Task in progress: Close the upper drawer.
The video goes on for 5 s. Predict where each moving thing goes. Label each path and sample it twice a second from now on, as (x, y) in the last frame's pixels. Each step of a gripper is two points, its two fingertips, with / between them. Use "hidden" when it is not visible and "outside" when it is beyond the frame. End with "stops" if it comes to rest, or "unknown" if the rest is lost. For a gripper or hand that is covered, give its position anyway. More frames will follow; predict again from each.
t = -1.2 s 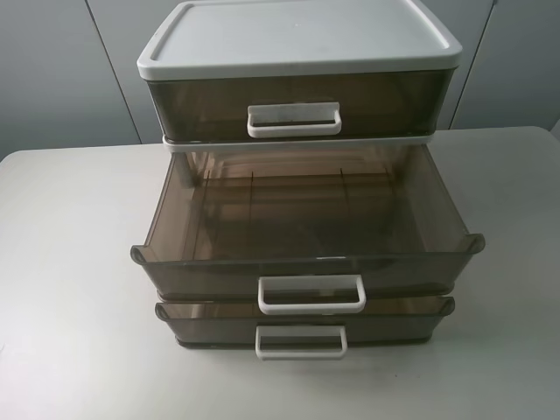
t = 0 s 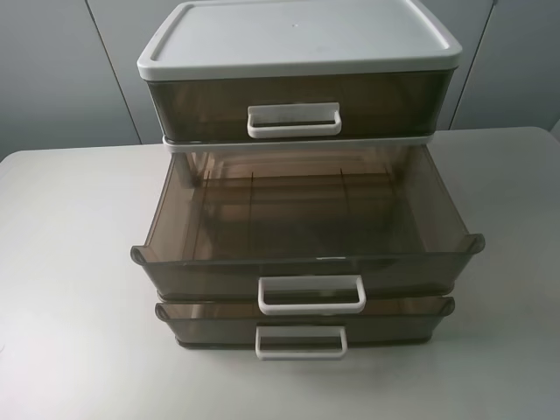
translucent brown drawer with white handle: (306, 224) (306, 224) (306, 224) (306, 224) (306, 224) (306, 216) (304, 199) (304, 191) (304, 190) (303, 187) (301, 179)
black robot gripper: outside outside outside outside (301, 398)/(345, 410) (298, 369)/(337, 383) (292, 312)/(321, 330) (287, 299)/(312, 319) (284, 326)/(311, 347) (282, 335)/(309, 356) (283, 300)/(308, 318)

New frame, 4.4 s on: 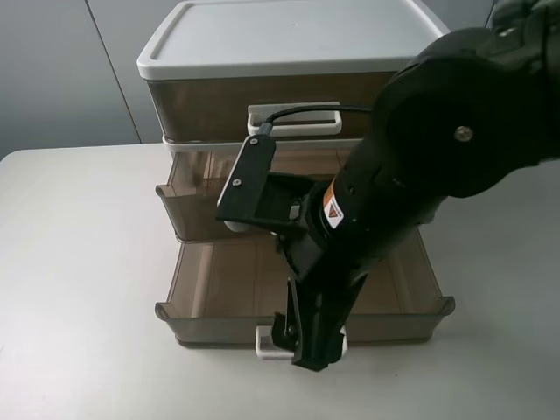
translucent brown drawer with white handle: (304, 190) (301, 181) (299, 172) stops
black robot gripper: (282, 345)/(310, 367) (283, 310)/(308, 329) (283, 276)/(307, 291) (282, 267)/(306, 284) (280, 266)/(303, 284) (276, 276)/(299, 294) (274, 276)/(295, 294) (297, 279)/(330, 294) outside outside outside

